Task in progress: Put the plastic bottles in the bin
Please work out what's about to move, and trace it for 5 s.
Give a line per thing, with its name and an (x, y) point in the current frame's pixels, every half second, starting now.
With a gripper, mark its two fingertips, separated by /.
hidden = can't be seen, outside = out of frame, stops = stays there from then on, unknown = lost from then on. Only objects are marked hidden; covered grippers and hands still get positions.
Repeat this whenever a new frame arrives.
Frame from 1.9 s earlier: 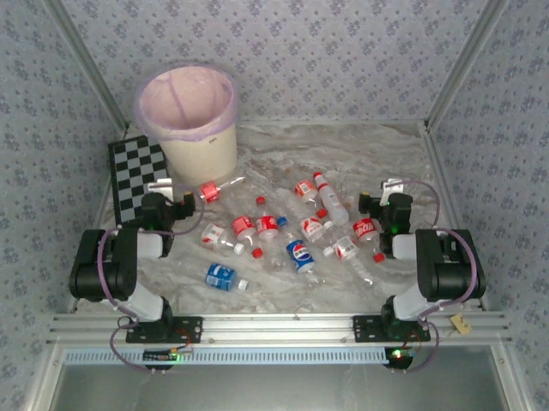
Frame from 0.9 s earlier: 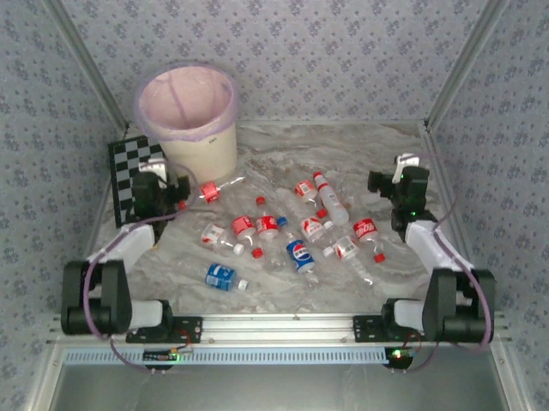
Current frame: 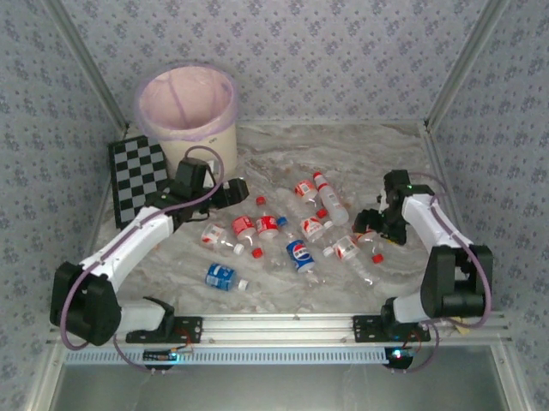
cola bottle with red label and red cap: (363, 227) (359, 202) (355, 177) (328, 175) (305, 170) (298, 154) (225, 76) hidden hidden hidden hidden
left gripper: (247, 193)/(243, 180) (265, 185)/(259, 174) (284, 177)/(276, 168) (302, 174)/(292, 165) (314, 169)/(303, 160) (305, 151)/(295, 143) (234, 80)/(223, 71) (213, 93)/(205, 84) (207, 124)/(202, 113) (206, 132)/(202, 119) (208, 125)/(206, 110)
right gripper: (355, 235)/(370, 223) (353, 213)/(364, 202) (351, 192)/(358, 181) (325, 190)/(333, 180) (305, 188)/(315, 178) (308, 183)/(318, 171) (333, 203)/(340, 191) (343, 215)/(349, 202) (348, 222)/(353, 208) (350, 227)/(355, 212) (346, 240)/(353, 224)

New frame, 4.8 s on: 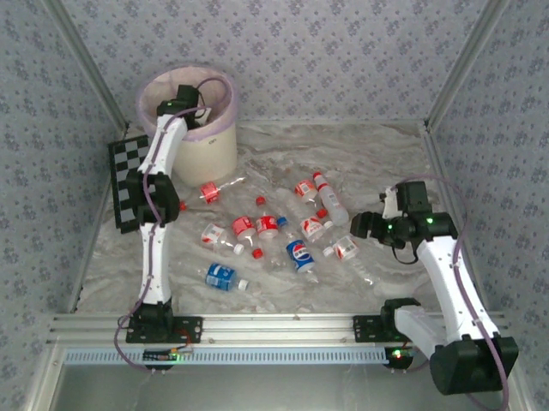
clear bottle with white cap: (351, 255) (351, 255) (353, 255) (354, 241) (332, 194) (312, 180) (314, 177) (305, 159) (240, 87) (195, 61) (185, 82)
left gripper: (205, 134)/(201, 120) (213, 111)/(213, 94) (210, 118)/(211, 98) (237, 139)/(234, 123) (279, 159)/(270, 148) (316, 174)/(306, 165) (322, 170)/(311, 160) (314, 150)/(302, 142) (251, 83)/(239, 75) (204, 57)/(192, 47) (202, 92)/(196, 79)
right gripper: (351, 232)/(357, 216) (340, 253)/(348, 235) (341, 257)/(357, 242) (346, 242)/(360, 234) (331, 202)/(339, 192) (311, 189)/(321, 180) (314, 187)/(324, 178) (326, 191)/(335, 180) (332, 211)/(340, 198) (333, 214)/(339, 200) (328, 221)/(333, 205)

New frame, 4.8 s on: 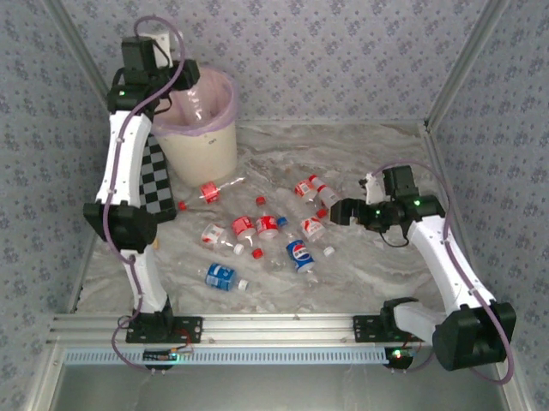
clear bottle with white cap: (185, 82) hidden hidden hidden hidden hidden hidden (209, 124) stops
white bottle with red cap: (332, 200) (332, 200) (332, 200) (332, 200) (332, 200) (334, 199) (338, 198) (341, 196) (338, 183) (329, 173) (319, 171)
left gripper: (199, 75)/(191, 63) (207, 116)/(203, 104) (209, 121)/(204, 110) (211, 125)/(205, 115) (218, 120)/(218, 105) (221, 134)/(222, 117) (222, 163)/(219, 147) (222, 192)/(216, 176) (262, 186)/(255, 172) (302, 179)/(294, 168) (314, 177)/(304, 168)
right gripper: (330, 219)/(335, 203) (324, 224)/(329, 207) (325, 224)/(329, 207) (326, 224)/(330, 206) (331, 218)/(338, 201) (334, 214)/(344, 198) (336, 211)/(347, 199) (339, 209)/(351, 199) (335, 204)/(346, 195) (324, 203)/(334, 193) (314, 202)/(324, 193)

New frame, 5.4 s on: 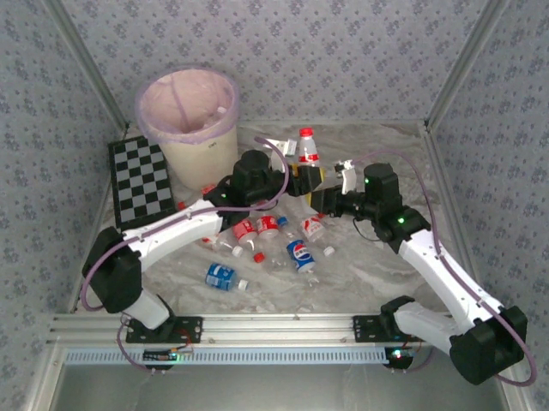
white bottle with red cap: (311, 170) (280, 139) (229, 89) (191, 82) (194, 106) (200, 123) (203, 128) hidden hidden hidden hidden
clear bottle with red label and red cap: (303, 187) (303, 187) (303, 187) (303, 187) (303, 187) (303, 187) (303, 187) (303, 187) (303, 187) (303, 187) (313, 179)
left gripper: (323, 176)/(312, 169) (293, 144)/(282, 137) (244, 94)/(233, 86) (204, 86)/(198, 74) (207, 108)/(202, 96) (214, 123)/(208, 113) (219, 130)/(212, 120) (223, 141)/(220, 128) (226, 153)/(227, 136) (245, 192)/(245, 176) (262, 202)/(255, 190)
right gripper: (306, 202)/(317, 193) (314, 208)/(322, 196) (330, 217)/(335, 200) (333, 223)/(336, 207) (334, 228)/(337, 211) (333, 231)/(336, 214) (329, 228)/(332, 211) (320, 217)/(325, 200) (311, 206)/(318, 189) (302, 199)/(312, 186) (310, 193)/(320, 182)

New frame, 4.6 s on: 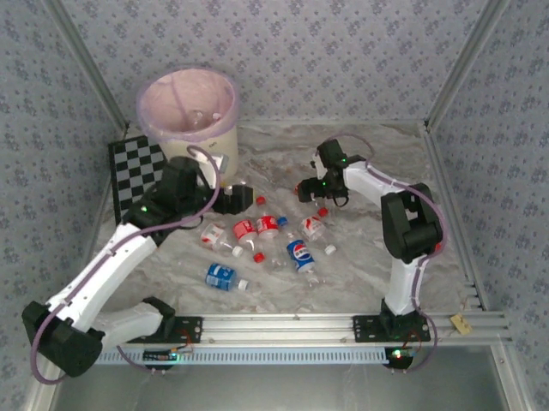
clear bottle with red label and red cap: (304, 187) (315, 177) (329, 165) (320, 170) (311, 175) (303, 165) (230, 121) (162, 81) (187, 98) hidden hidden
left gripper: (251, 203)/(250, 187) (264, 202)/(256, 191) (293, 187)/(285, 176) (304, 180)/(294, 171) (315, 174)/(304, 166) (311, 164)/(300, 156) (241, 124)/(230, 113) (177, 87)/(167, 73) (202, 97)/(197, 83) (214, 113)/(209, 101) (220, 121)/(215, 111)
right gripper: (300, 199)/(311, 187) (312, 192)/(323, 181) (329, 181)/(338, 171) (320, 188)/(330, 179) (312, 196)/(322, 187) (325, 201)/(332, 187) (331, 208)/(338, 194) (334, 215)/(340, 202) (335, 218)/(341, 203) stops

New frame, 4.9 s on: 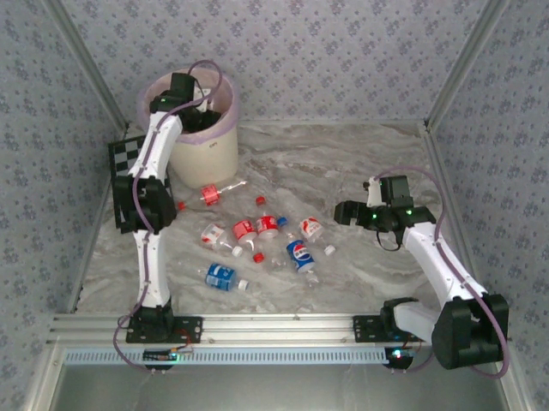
clear bottle with white cap: (304, 219) (304, 219) (304, 219) (304, 219) (304, 217) (308, 211) (320, 197) (331, 181) (327, 181) (326, 180) (326, 175)
left gripper: (220, 121)/(213, 112) (220, 121)/(222, 108) (214, 120)/(218, 102) (194, 128)/(191, 110) (178, 150)/(171, 134) (177, 158)/(170, 143) (213, 171)/(205, 157) (286, 180)/(278, 169) (320, 177)/(311, 166) (333, 176)/(323, 166) (336, 172)/(325, 162)
right gripper: (335, 219)/(340, 204) (330, 226)/(334, 210) (321, 234)/(326, 217) (310, 239)/(317, 222) (309, 235)/(319, 221) (313, 233)/(323, 221) (321, 224)/(332, 213) (329, 211)/(339, 201) (325, 211)/(334, 202) (323, 211)/(332, 202) (323, 209)/(332, 198)

